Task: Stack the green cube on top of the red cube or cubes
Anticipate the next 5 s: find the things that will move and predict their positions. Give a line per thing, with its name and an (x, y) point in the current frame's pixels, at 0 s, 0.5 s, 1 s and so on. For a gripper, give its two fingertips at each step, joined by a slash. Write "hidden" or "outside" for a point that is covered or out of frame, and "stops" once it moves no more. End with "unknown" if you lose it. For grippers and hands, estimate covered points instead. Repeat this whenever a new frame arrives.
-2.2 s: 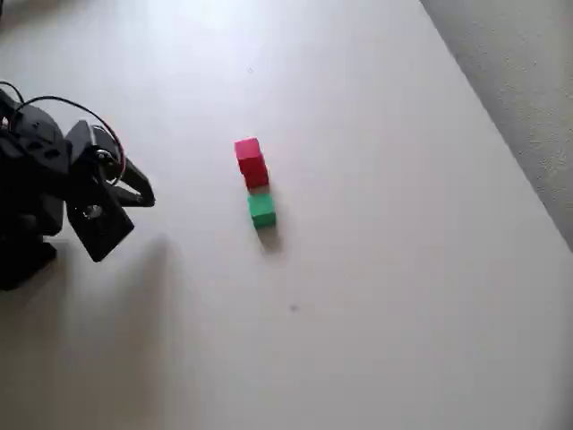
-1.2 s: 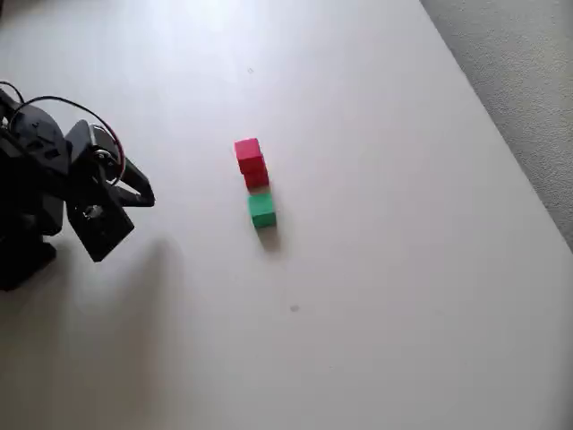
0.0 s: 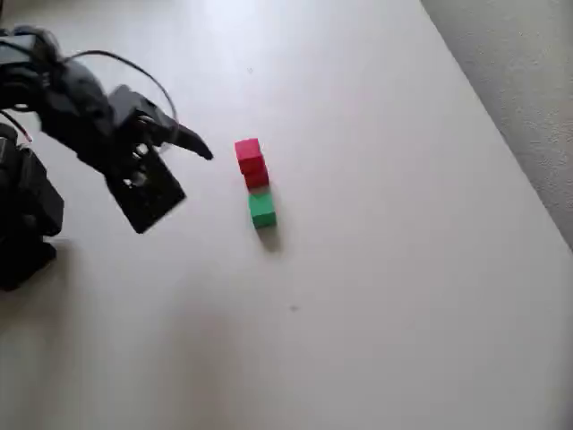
green cube: (262, 211) (262, 211) (262, 210) (261, 207) (256, 189) (246, 161) (240, 139) (238, 130) (238, 131) (240, 136) (242, 138)
black robot gripper: (176, 186)/(211, 159) (213, 207)/(254, 188) (244, 223)/(285, 211) (249, 217)/(276, 209) (245, 199)/(269, 191) (236, 171)/(260, 163) (229, 148)/(253, 139) (227, 139)/(251, 130) (227, 140)/(251, 132) (229, 145)/(265, 131) (227, 141)/(279, 119)

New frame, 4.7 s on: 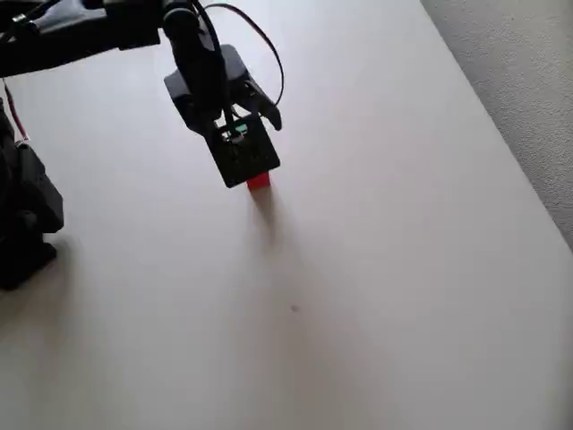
black robot gripper: (230, 148)/(279, 129) (226, 137)/(278, 112) (148, 76)/(172, 53) (127, 103)/(133, 90) (139, 167)/(141, 162) (147, 200)/(149, 194) (149, 206)/(150, 201) stops

